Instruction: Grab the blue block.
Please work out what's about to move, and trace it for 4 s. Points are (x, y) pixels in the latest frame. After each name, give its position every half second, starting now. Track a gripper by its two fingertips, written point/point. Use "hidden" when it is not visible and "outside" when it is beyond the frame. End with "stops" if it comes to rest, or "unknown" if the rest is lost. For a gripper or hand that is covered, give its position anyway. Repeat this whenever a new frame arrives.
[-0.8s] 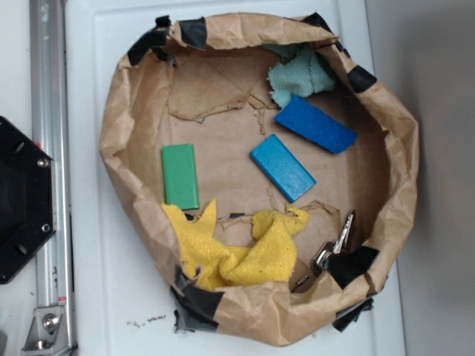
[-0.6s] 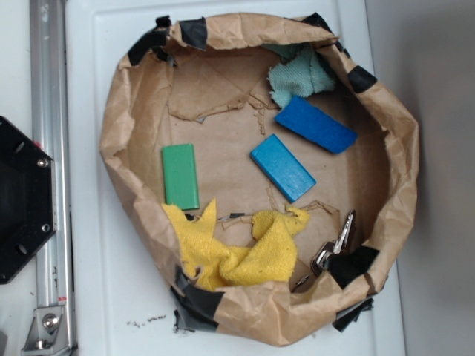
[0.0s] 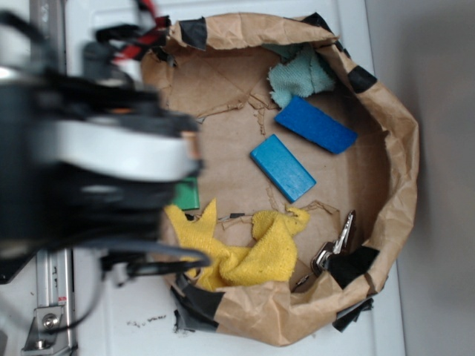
blue wooden block: (283, 168) hidden (283, 168) (283, 168) hidden hidden hidden (252, 158) (226, 148)
robot's right gripper: (134, 112)/(145, 213) (302, 128)/(281, 208) (318, 140)/(281, 200) (319, 159)/(278, 211) (301, 189)/(256, 234) (284, 191)/(240, 238) (283, 165)/(249, 207) (284, 128)/(264, 168) (254, 107)/(259, 161)

